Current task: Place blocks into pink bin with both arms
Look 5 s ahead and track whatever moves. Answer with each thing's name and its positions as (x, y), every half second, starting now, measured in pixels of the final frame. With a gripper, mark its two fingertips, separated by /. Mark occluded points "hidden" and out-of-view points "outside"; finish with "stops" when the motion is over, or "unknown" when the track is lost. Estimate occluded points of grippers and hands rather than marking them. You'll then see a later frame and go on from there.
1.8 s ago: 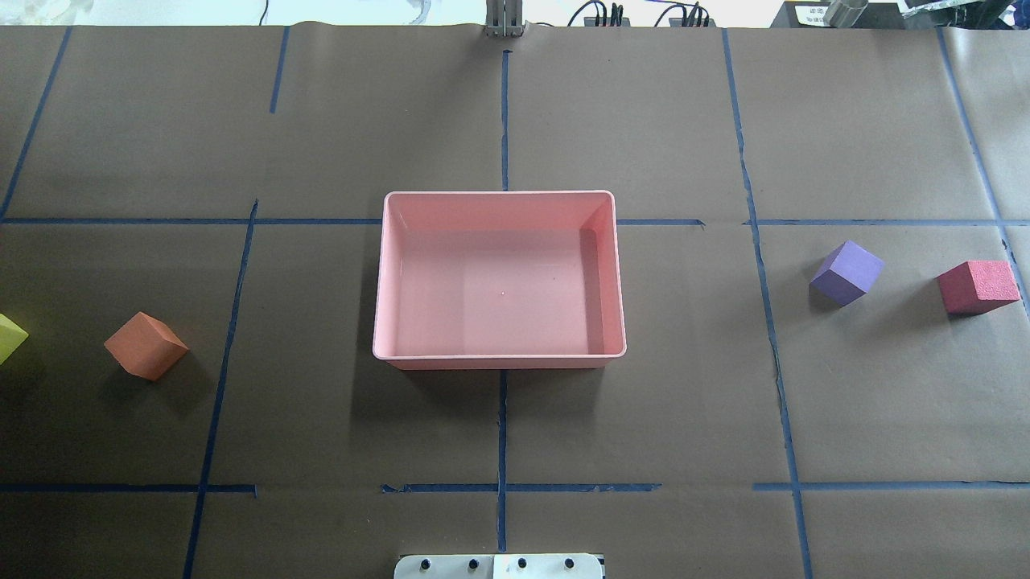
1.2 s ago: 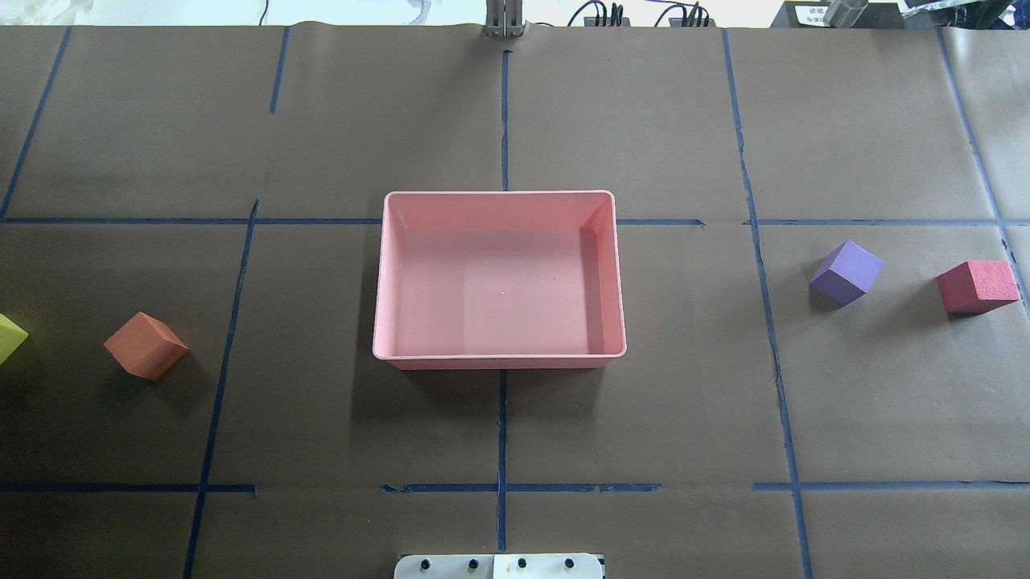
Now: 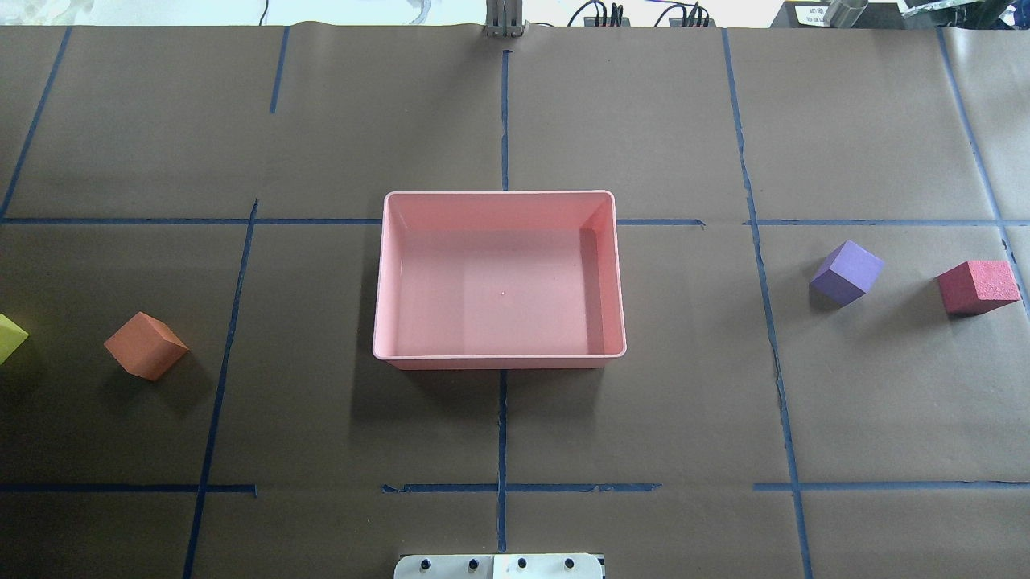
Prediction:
red block: (977, 286) (977, 286) (977, 286) (977, 286) (977, 286) (977, 286) (977, 286) (975, 287) (966, 279) (937, 260) (858, 259)
robot's right gripper: outside outside outside (1004, 289)/outside (983, 295)/outside (975, 295)/outside (964, 290)/(1019, 283) (956, 293)/(1008, 284) (943, 288)/(978, 284) (910, 261)/(945, 258) (833, 251)/(869, 253)

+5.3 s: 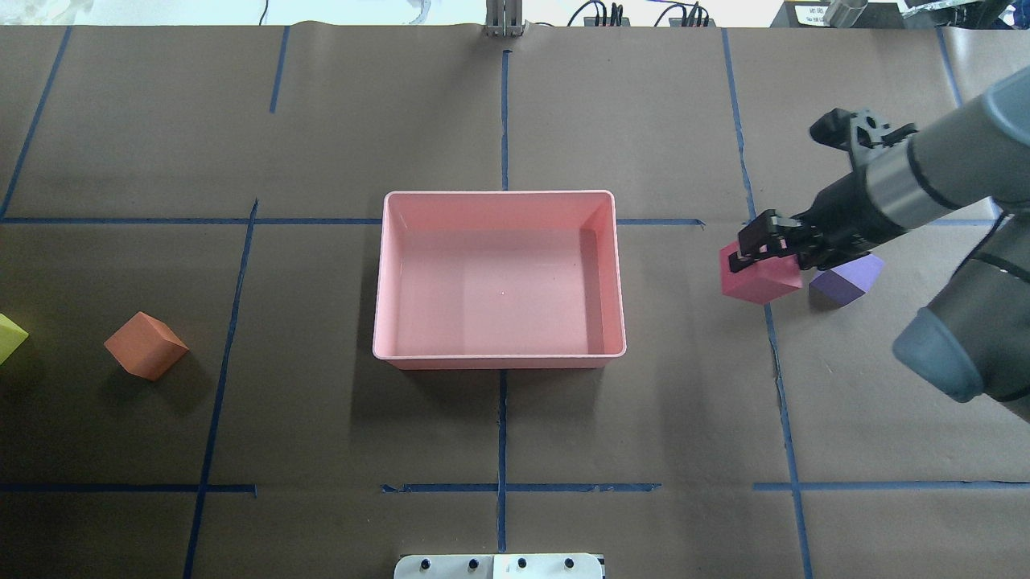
red block: (760, 270) (673, 281) (587, 291) (562, 294) stops
orange block: (146, 346) (146, 346) (146, 346) (146, 346) (146, 346) (147, 346) (150, 346) (150, 346) (164, 355) (179, 364) (226, 352)
robot's left gripper: outside outside outside/(43, 288) (98, 286)/(142, 319) (120, 293)/(163, 333) (131, 315)/(173, 354) (121, 325)/(163, 363) (115, 334)/(157, 371) (129, 333)/(169, 367) (166, 357)/(194, 375) (269, 336)/(302, 342)
robot's right gripper: (742, 264)/(779, 270) (577, 264)/(619, 277) (521, 272)/(572, 286) (510, 279)/(573, 293) (555, 283)/(620, 298) (589, 287)/(656, 303) (595, 288)/(661, 304) (598, 285)/(665, 302) (615, 286)/(681, 303) (645, 281)/(711, 299) (740, 268)/(807, 285)

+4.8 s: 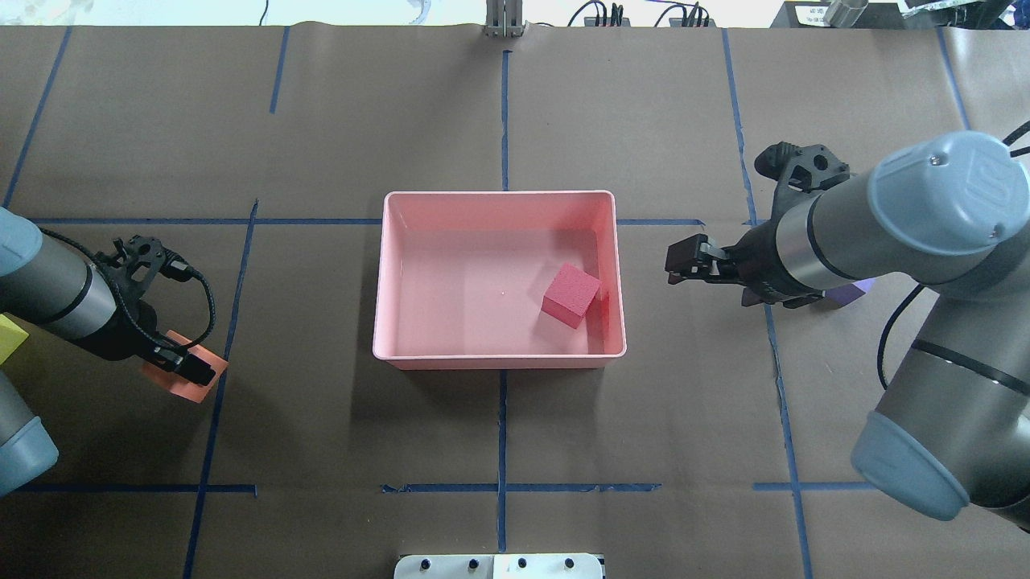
orange block: (183, 367) (317, 316) (417, 274) (431, 277) (446, 280) (455, 281) stops
purple block: (847, 273) (847, 273) (847, 273) (847, 273) (847, 273) (847, 273) (847, 273) (847, 273) (847, 273) (841, 271) (825, 263)
robot's left gripper: (227, 351)/(258, 362) (351, 299)/(388, 298) (428, 275)/(465, 272) (431, 273)/(481, 271) (427, 265)/(486, 263) (424, 265)/(484, 263) (423, 265)/(483, 263) (423, 264)/(483, 262) (418, 265)/(479, 263) (406, 262)/(468, 260) (336, 244)/(401, 241)
robot's right gripper: (702, 273)/(768, 292) (795, 261)/(863, 278) (868, 262)/(938, 269) (888, 255)/(956, 261) (856, 229)/(922, 247) (842, 245)/(904, 269) (829, 266)/(891, 289) (818, 260)/(878, 283) (823, 260)/(882, 283) (828, 263)/(883, 286) (818, 268)/(858, 287)

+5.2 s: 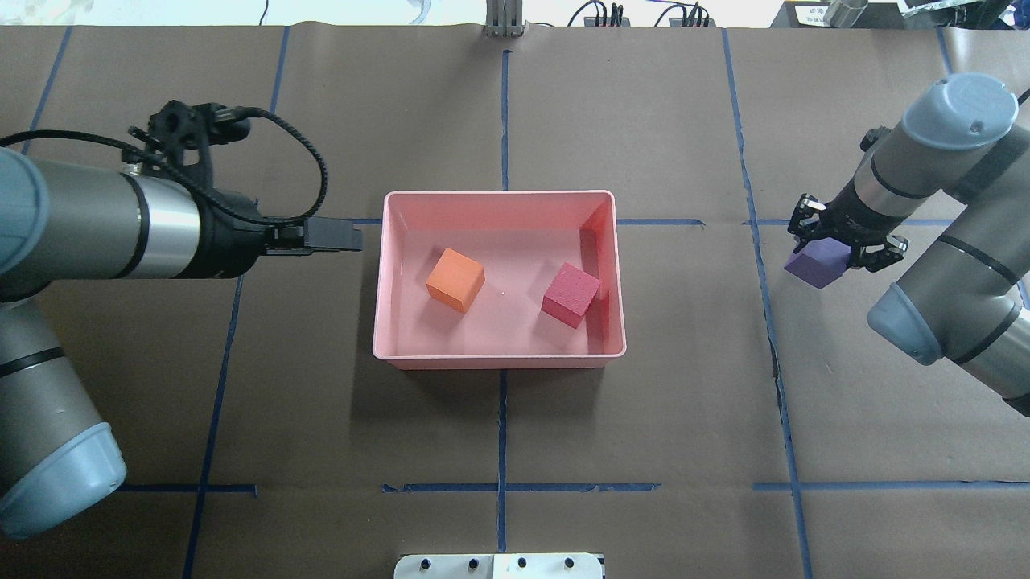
purple block: (819, 261) (733, 256) (579, 315) (532, 335) (526, 338) (540, 333) (549, 330) stops
yellow block: hidden (3, 338) (3, 338) (3, 338) (3, 338) (3, 338) (3, 338) (3, 338) (4, 337) (6, 335) (95, 269)
robot's left gripper: (298, 245)/(363, 241) (157, 254)/(223, 267) (10, 242)/(69, 271) outside outside outside outside outside outside outside/(6, 341) (115, 262)/(139, 274)
robot's right gripper: (806, 258)/(844, 276) (744, 226)/(786, 247) (587, 288)/(629, 314) (504, 324)/(543, 349) (499, 320)/(535, 346) (500, 309)/(543, 339) (507, 273)/(564, 315) (527, 260)/(584, 304) (539, 256)/(596, 302) (581, 237)/(638, 287) (626, 239)/(685, 287)

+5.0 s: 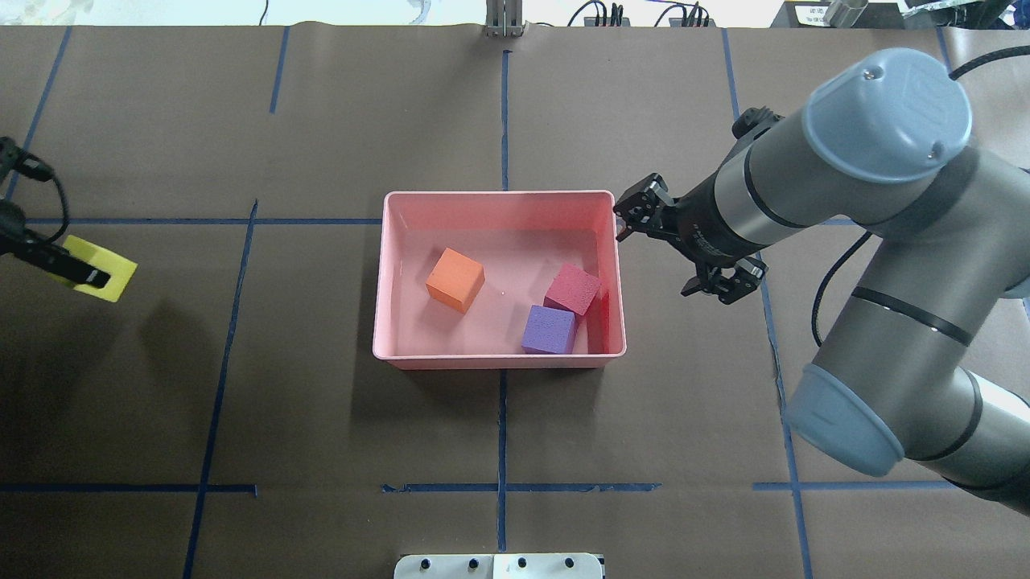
yellow block: (95, 269) (342, 264) (429, 293) (422, 308) stops
robot's left gripper: (115, 262)/(139, 274) (348, 266)/(379, 267) (421, 298)/(453, 299) (403, 310)/(444, 311) (367, 308)/(422, 309) (234, 283)/(288, 281) (47, 234)/(100, 247) outside outside outside outside
robot's right gripper: (626, 239)/(685, 287) (668, 250)/(729, 295) (682, 252)/(743, 295) (684, 252)/(745, 296) (702, 243)/(763, 287) (800, 237)/(867, 273) (893, 230)/(966, 251) (996, 228)/outside outside outside outside

